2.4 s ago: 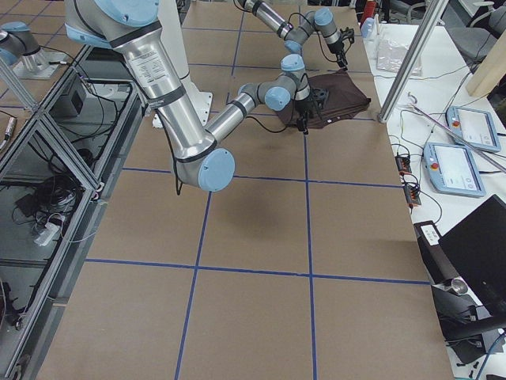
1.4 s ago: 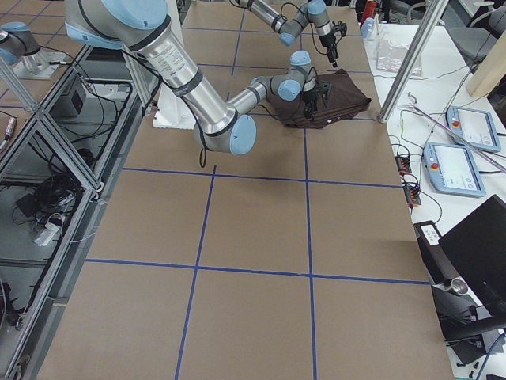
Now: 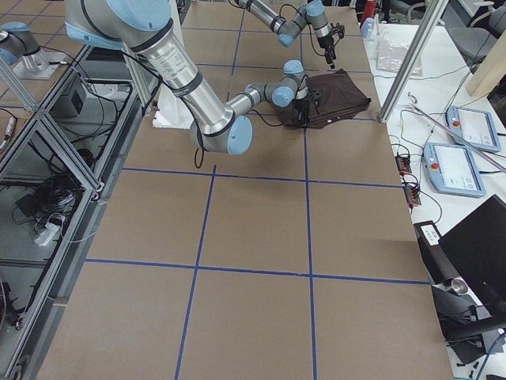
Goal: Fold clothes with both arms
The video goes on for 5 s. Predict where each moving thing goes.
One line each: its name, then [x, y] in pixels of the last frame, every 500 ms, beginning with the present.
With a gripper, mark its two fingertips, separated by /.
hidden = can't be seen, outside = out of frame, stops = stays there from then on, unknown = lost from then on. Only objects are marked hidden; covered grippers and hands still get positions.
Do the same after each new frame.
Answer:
dark brown shirt: [323, 100] [323, 100] [319, 102] [300, 112] [290, 117] [289, 118] [287, 118] stops
robot's right gripper: [307, 123]/[305, 128] [307, 123]/[307, 124] [297, 123]/[296, 123] [263, 127]/[263, 127] [255, 126]/[254, 129] [250, 117]/[252, 129] [247, 120]/[250, 128] [249, 124]/[249, 124] [249, 129]/[249, 129] [243, 135]/[243, 136] [247, 120]/[247, 132]

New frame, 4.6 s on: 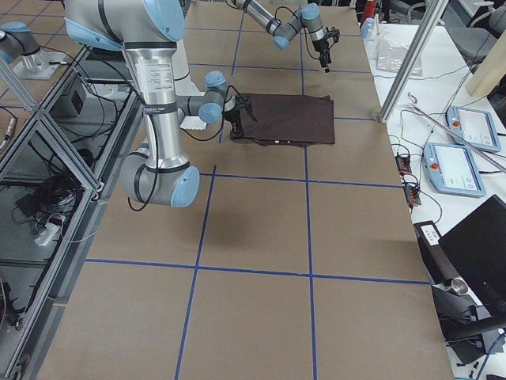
robot's left gripper: [329, 65]/[327, 73] [320, 69]/[318, 75] [278, 77]/[278, 80] [253, 90]/[255, 92] [247, 92]/[249, 93] [242, 94]/[244, 95] stops
robot's right gripper: [242, 133]/[243, 136] [249, 116]/[249, 131] [252, 108]/[251, 126] [254, 107]/[252, 125] [255, 107]/[253, 125] [255, 108]/[253, 125] [255, 108]/[253, 126] [257, 111]/[253, 129] [254, 110]/[245, 123] [245, 120]/[235, 131] [243, 126]/[234, 136]

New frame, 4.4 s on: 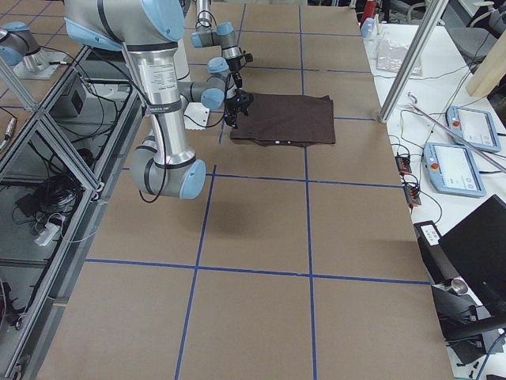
dark brown shirt: [284, 120] [284, 119] [285, 119] [285, 119] [286, 119] [281, 116] [275, 113] [271, 111] [275, 111] [279, 111] [281, 111]
robot's left gripper: [241, 96]/[241, 96] [241, 96]/[241, 96] [241, 96]/[241, 96] [241, 96]/[241, 96] [240, 95]/[240, 95] [233, 78]/[234, 78] [229, 66]/[229, 66] [243, 70]/[243, 70] [266, 72]/[266, 72] [288, 76]/[288, 76] [297, 82]/[297, 82]
robot's right gripper: [246, 117]/[237, 128] [243, 125]/[234, 136] [242, 126]/[234, 136] [241, 129]/[237, 133] [242, 129]/[241, 130] [240, 112]/[239, 113] [231, 102]/[230, 103] [253, 103]/[252, 104] [270, 106]/[270, 107] [278, 110]/[278, 111] [286, 115]/[286, 116]

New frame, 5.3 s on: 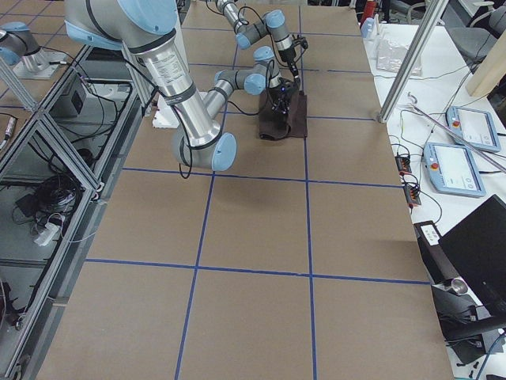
robot's left gripper: [299, 86]/[299, 86] [298, 84]/[299, 89] [297, 78]/[297, 85] [297, 78]/[297, 85] [297, 78]/[297, 85] [297, 78]/[297, 85] [295, 81]/[295, 88] [291, 89]/[291, 98] [301, 91]/[302, 100] [318, 82]/[319, 92] [320, 77]/[322, 87]
robot's right gripper: [290, 117]/[290, 118] [293, 115]/[289, 121] [286, 109]/[280, 121] [276, 114]/[274, 125] [287, 118]/[286, 129] [313, 125]/[311, 135] [332, 122]/[330, 135] [332, 117]/[330, 130] [332, 118]/[330, 131] [331, 120]/[329, 133] [326, 120]/[325, 134]

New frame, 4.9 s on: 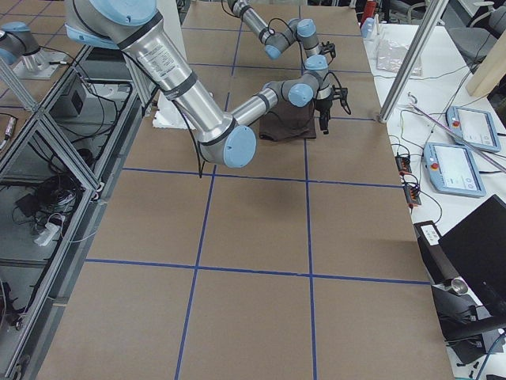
robot's left gripper: [321, 78]/[323, 87] [310, 62]/[308, 71] [301, 20]/[295, 29] outside/[287, 3] outside/[278, 2] outside/[268, 3] outside/[270, 1] outside/[269, 0] outside outside/[267, 2] outside/[266, 3]
robot's right gripper: [328, 120]/[326, 134] [324, 128]/[324, 143] [310, 174]/[315, 194] [272, 220]/[273, 245] [239, 246]/[236, 272] [244, 225]/[238, 250] [251, 227]/[247, 253] [253, 224]/[250, 249] stops

